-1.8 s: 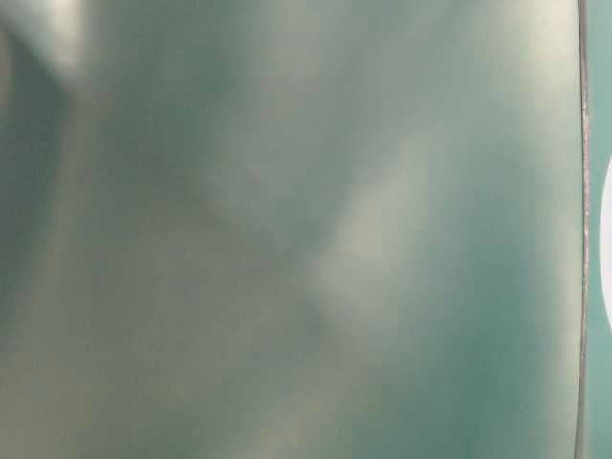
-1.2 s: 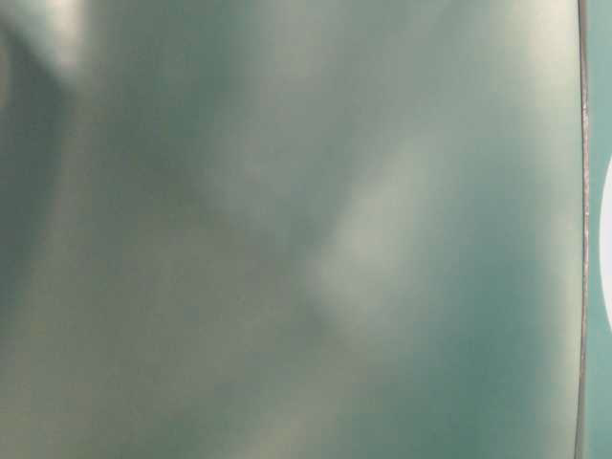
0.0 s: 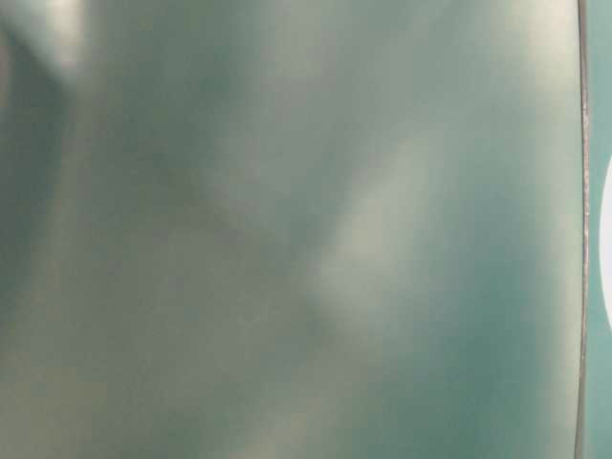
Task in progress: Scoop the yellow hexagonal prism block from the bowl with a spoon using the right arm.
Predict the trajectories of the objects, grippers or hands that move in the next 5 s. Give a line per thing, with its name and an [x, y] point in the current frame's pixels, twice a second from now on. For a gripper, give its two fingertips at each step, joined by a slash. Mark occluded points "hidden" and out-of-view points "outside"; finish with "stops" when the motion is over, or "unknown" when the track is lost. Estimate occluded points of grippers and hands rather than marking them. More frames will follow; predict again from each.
red plastic spoon: hidden hidden hidden hidden hidden [547, 77] [551, 100] [553, 107] [556, 127] [559, 164] [561, 200]
robot's right gripper: outside outside outside outside outside [489, 18]/[492, 38] [543, 99]/[539, 107] [606, 109]/[591, 111] outside outside/[610, 186] [593, 246]/[579, 235]

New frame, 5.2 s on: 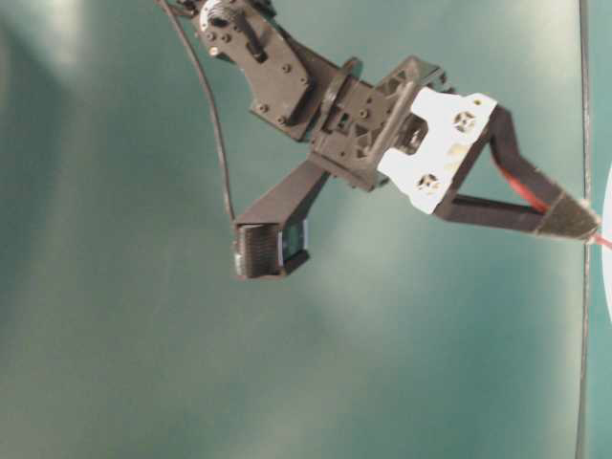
red plastic spoon: [562, 214] [524, 169] [500, 126] [532, 91] hidden hidden hidden [572, 227] [551, 240] [551, 234] [553, 233]
robot's right gripper: [586, 252]/[573, 240] [394, 206]/[408, 198] [446, 87]/[457, 84] [481, 57]/[487, 53] [563, 95]/[554, 88] outside/[600, 124] outside [595, 265]/[585, 242] [579, 283]/[572, 258] [573, 268]/[567, 244] [558, 267]/[554, 244]

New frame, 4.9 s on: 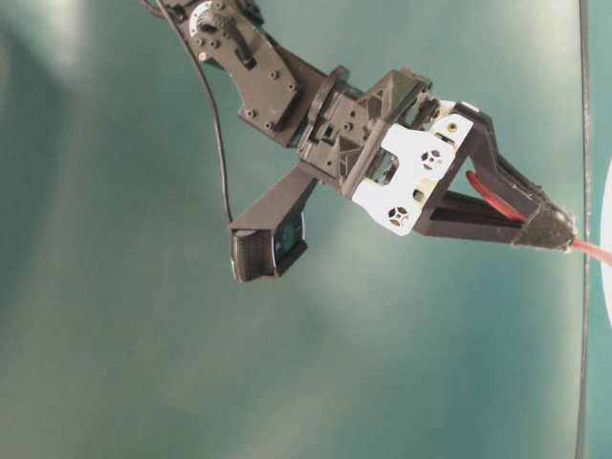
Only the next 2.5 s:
red plastic spoon: [553, 231] [553, 238] [554, 235] [481, 261] [408, 230] [373, 196]
yellow hexagonal block: hidden hidden [609, 343] [498, 347] [410, 300] [374, 262]
robot's right gripper: [562, 264]/[558, 241] [557, 270]/[554, 247] [553, 256]/[551, 236] [460, 236]/[466, 228] [401, 165]/[407, 169] [351, 139]/[360, 144]

